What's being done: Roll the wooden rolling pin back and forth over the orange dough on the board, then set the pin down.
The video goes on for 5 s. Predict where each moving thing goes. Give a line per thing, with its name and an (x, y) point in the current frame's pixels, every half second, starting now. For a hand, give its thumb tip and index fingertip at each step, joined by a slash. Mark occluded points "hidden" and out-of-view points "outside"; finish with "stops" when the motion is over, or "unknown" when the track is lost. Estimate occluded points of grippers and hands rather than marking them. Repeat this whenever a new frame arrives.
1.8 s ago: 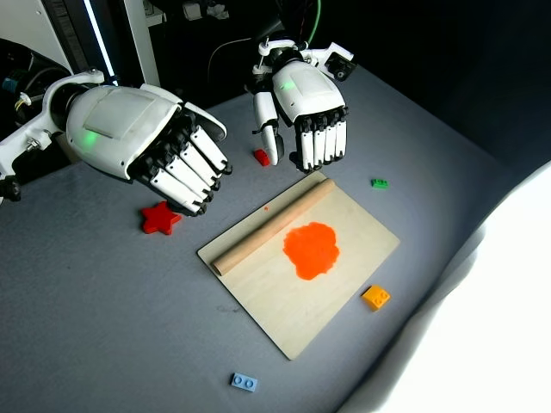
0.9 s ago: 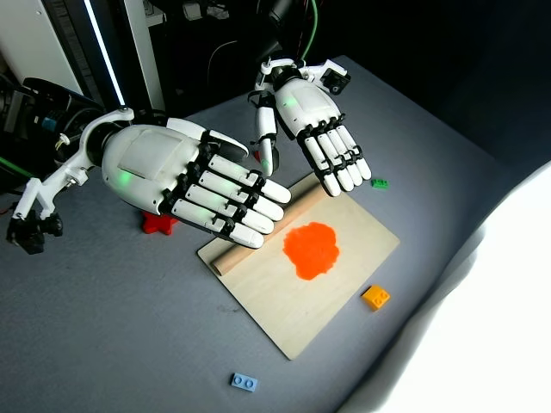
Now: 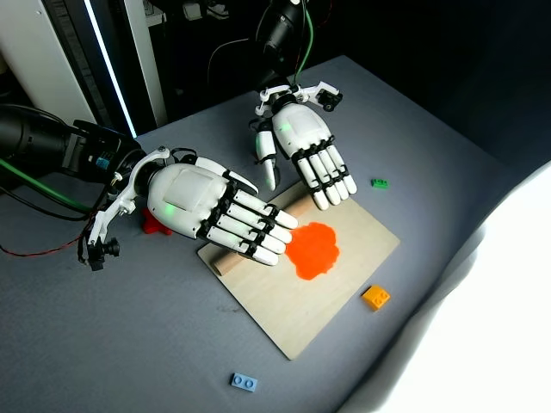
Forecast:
wooden rolling pin: (275, 226) (275, 226) (275, 226) (275, 226) (275, 226) (275, 226) (279, 229) (282, 232) (285, 235) (289, 239) (294, 244)
left robot hand: (257, 193)/(297, 225) (256, 195)/(293, 226) (262, 200)/(300, 231) (269, 208)/(307, 240) (268, 211)/(305, 241) (268, 218)/(304, 249) (269, 222)/(305, 255) (271, 227)/(305, 261) (273, 231)/(308, 266) (276, 237)/(310, 275) (279, 242)/(312, 282)
right robot hand: (273, 189)/(325, 209) (271, 198)/(322, 218) (273, 202)/(323, 222) (277, 204)/(327, 224) (278, 206)/(326, 226) (279, 209)/(328, 230) (283, 213)/(332, 234) (287, 216)/(337, 238) (290, 220)/(341, 241) (294, 223)/(344, 245) (299, 227)/(349, 249)

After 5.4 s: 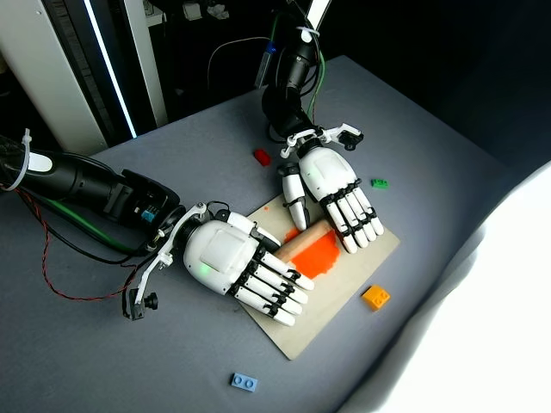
wooden rolling pin: (297, 247) (301, 252) (306, 257) (309, 263) (313, 268) (318, 277) (322, 283) (321, 282) (320, 281) stops
left robot hand: (281, 245)/(313, 286) (286, 253)/(320, 295) (286, 259)/(319, 303) (290, 262)/(323, 308) (294, 266)/(328, 313) (297, 270)/(330, 318) (299, 273)/(332, 322) (299, 268)/(330, 316) (299, 264)/(328, 310) (298, 260)/(326, 306) (295, 256)/(323, 302)
right robot hand: (303, 230)/(353, 252) (308, 233)/(359, 255) (311, 238)/(362, 260) (315, 243)/(367, 265) (319, 247)/(371, 269) (324, 251)/(376, 274) (328, 255)/(380, 277) stops

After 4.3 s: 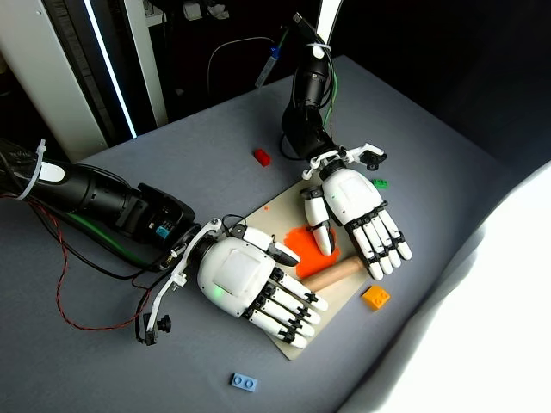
wooden rolling pin: (319, 281) (318, 279) (316, 277) (315, 276) (312, 274) (310, 271) (305, 269) (301, 267) (299, 265) (297, 264) (291, 262)
left robot hand: (299, 262)/(327, 307) (296, 258)/(324, 304) (293, 254)/(322, 300) (292, 252)/(320, 298) (289, 252)/(318, 296) (287, 250)/(315, 294) (282, 246)/(311, 288) (279, 243)/(308, 284) (279, 241)/(307, 283) (278, 239)/(306, 282) (275, 234)/(303, 277)
right robot hand: (328, 255)/(378, 280) (327, 254)/(377, 279) (326, 252)/(376, 278) (326, 249)/(375, 276) (325, 244)/(373, 272) (323, 241)/(371, 269) (318, 238)/(365, 266) (315, 234)/(362, 262) (316, 229)/(362, 258) (316, 224)/(362, 253) (308, 225)/(353, 254)

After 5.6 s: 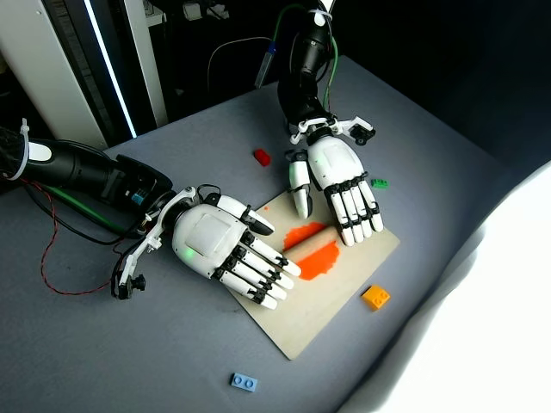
wooden rolling pin: (287, 258) (282, 255) (277, 249) (273, 246) (269, 244) (267, 242) (266, 241) (263, 236) (260, 230) (257, 224) (256, 221)
left robot hand: (274, 230)/(300, 274) (270, 227)/(296, 270) (265, 224)/(291, 266) (263, 224)/(288, 266) (261, 226)/(284, 268) (259, 226)/(281, 268) (261, 226)/(282, 269) (265, 227)/(285, 271) (268, 228)/(288, 273) (271, 229)/(292, 274) (273, 231)/(294, 277)
right robot hand: (304, 218)/(350, 245) (300, 214)/(344, 241) (294, 208)/(336, 236) (289, 203)/(330, 233) (284, 200)/(324, 230) (282, 195)/(321, 223) (280, 192)/(319, 219) (278, 190)/(318, 218) stops

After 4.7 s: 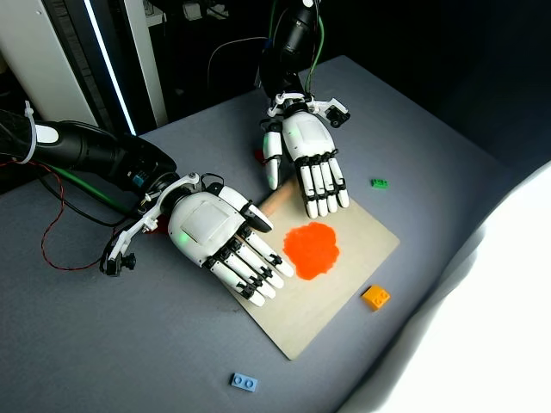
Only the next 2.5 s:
left robot hand: (272, 229)/(293, 274) (274, 232)/(295, 279) (275, 238)/(297, 288) (263, 245)/(285, 303) (232, 248)/(249, 310) (213, 260)/(222, 318)
right robot hand: (274, 189)/(313, 218) (274, 191)/(314, 220) (278, 192)/(319, 223) (288, 193)/(330, 231) (288, 184)/(325, 232) (283, 175)/(320, 225)

